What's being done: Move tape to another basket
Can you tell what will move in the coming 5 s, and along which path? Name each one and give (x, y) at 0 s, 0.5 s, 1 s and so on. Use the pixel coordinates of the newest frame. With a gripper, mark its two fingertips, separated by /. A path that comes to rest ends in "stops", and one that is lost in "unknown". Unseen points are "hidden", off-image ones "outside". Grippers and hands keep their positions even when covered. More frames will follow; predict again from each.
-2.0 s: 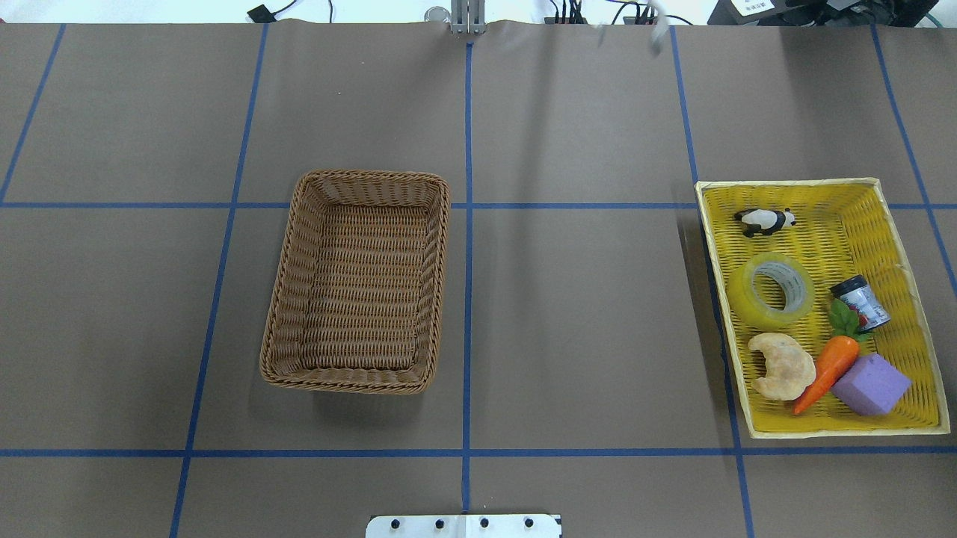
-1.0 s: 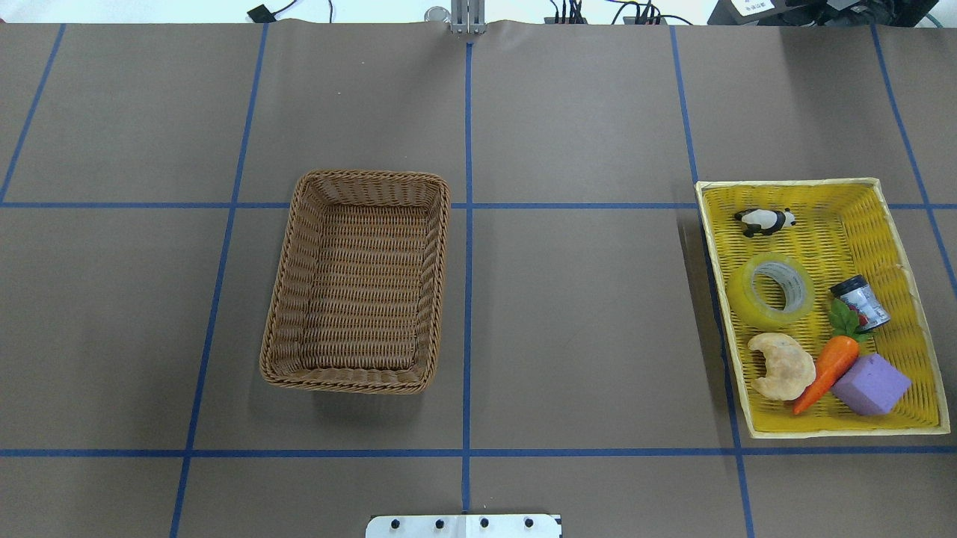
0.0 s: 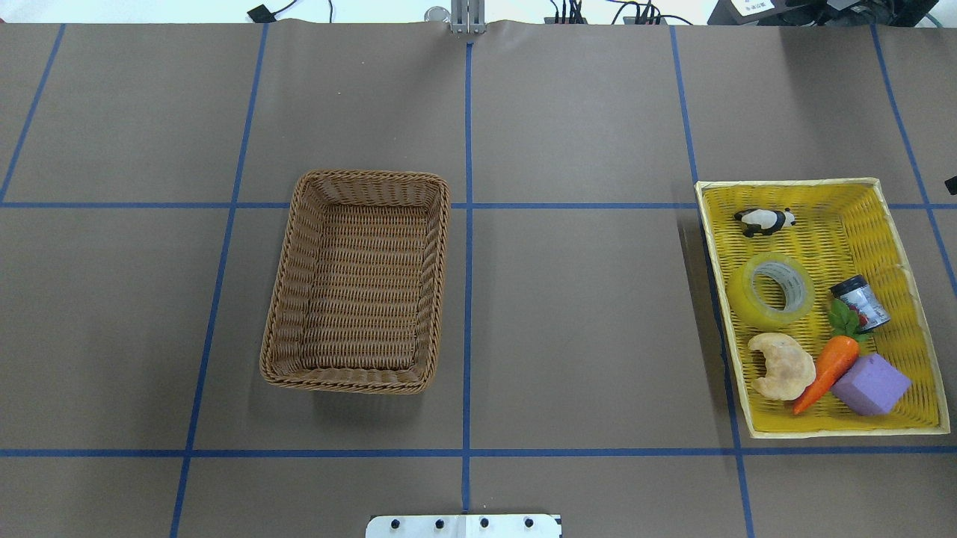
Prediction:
yellow tape roll: (770, 290) (770, 290) (770, 290) (770, 290) (770, 290) (770, 288) (770, 287) (765, 273) (740, 208) (707, 189) (666, 185)
robot's left gripper: outside outside outside outside outside outside outside outside outside (32, 151)/(78, 142) (155, 152)/(191, 122)
robot's right gripper: outside (944, 189)/outside (909, 201)/(956, 182) (832, 236)/(874, 212) (796, 264)/(835, 237) (781, 279)/(814, 254) (787, 279)/(798, 270) (804, 241)/(812, 237) (772, 194)/(779, 194) (719, 185)/(725, 185) (677, 187)/(683, 188)

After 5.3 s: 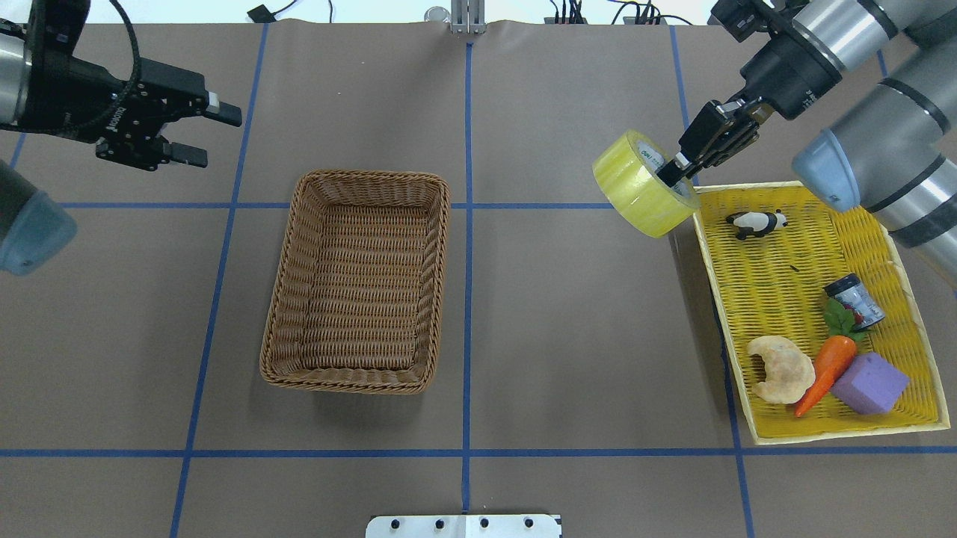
yellow tape roll: (644, 184) (636, 177) (642, 178) (650, 166) (648, 139) (649, 123) (642, 112) (635, 101) (630, 104) (625, 109) (623, 111)
robot's left gripper: (216, 161)/(247, 124) (354, 188)/(373, 137) (448, 219)/(458, 165) (528, 260)/(538, 204) (594, 234)/(606, 172) (604, 198)/(611, 132) (594, 154)/(591, 83) (604, 128)/(597, 54) (609, 110)/(601, 36) (613, 104)/(606, 37) (619, 89)/(616, 48)
robot's right gripper: (664, 183)/(670, 184) (652, 178)/(658, 180) (656, 183)/(661, 186) (661, 179)/(664, 186) (656, 160)/(658, 169) (654, 147)/(655, 158) (652, 131)/(653, 144) (638, 129)/(638, 142) (631, 142)/(632, 155) (626, 141)/(627, 154) (622, 143)/(623, 156)

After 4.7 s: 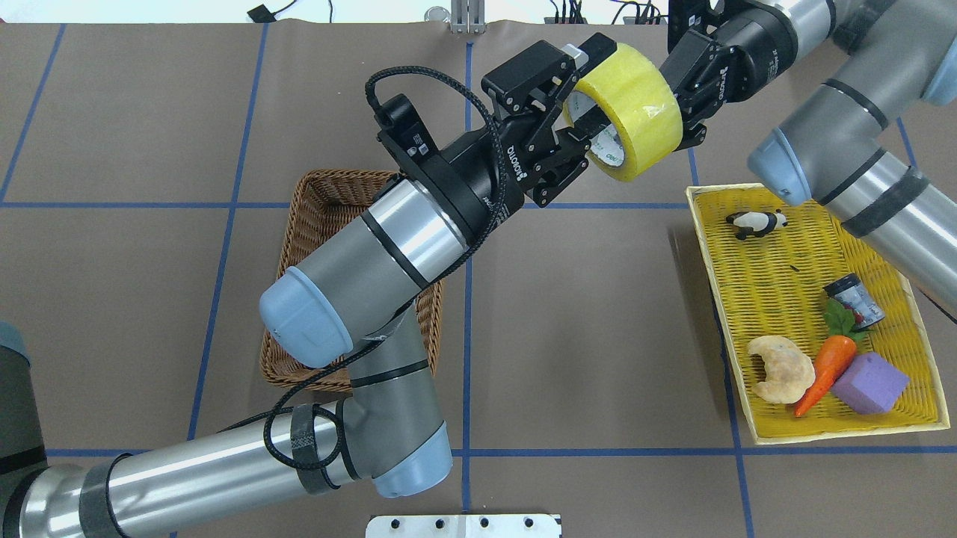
yellow tape roll: (624, 111) (622, 111) (628, 111) (616, 118) (544, 155) (501, 179) (471, 196) (438, 213) (384, 238) (329, 262) (338, 278)
robot's left gripper: (615, 101)/(609, 39) (620, 85)/(617, 52) (620, 77)/(619, 58) (604, 83)/(601, 65) (535, 127)/(532, 111) (499, 161)/(501, 150) (482, 182)/(488, 173) (462, 210)/(472, 204) (405, 227)/(418, 221) (355, 252)/(369, 248) (364, 276)/(378, 274)
robot's right gripper: (624, 142)/(625, 155) (620, 142)/(622, 155) (618, 125)/(623, 161) (627, 104)/(634, 165) (651, 96)/(657, 152) (673, 117)/(683, 143) (691, 129)/(706, 138) (707, 138)/(724, 140) (717, 138)/(734, 140) (730, 141)/(751, 138) (755, 142)/(783, 136)

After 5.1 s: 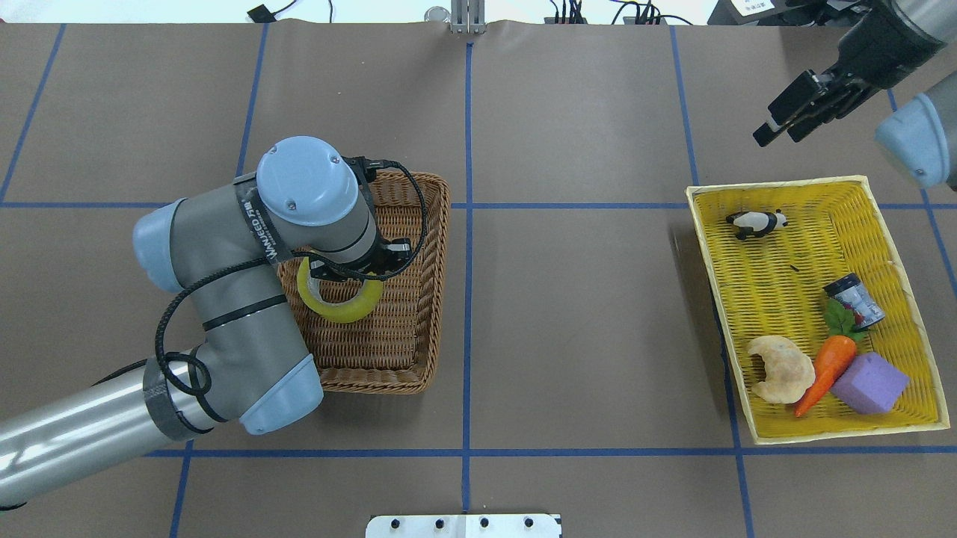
robot's left gripper: (367, 278)/(381, 276) (372, 283)/(385, 280) (377, 281)/(391, 279) (355, 270)/(394, 264) (198, 212)/(266, 212) outside/(47, 153) outside outside outside outside outside
robot's right gripper: (761, 141)/(792, 135) (799, 150)/(843, 142) (811, 152)/(862, 144) (811, 153)/(862, 145) (822, 149)/(874, 142) (902, 151)/outside outside outside outside stops

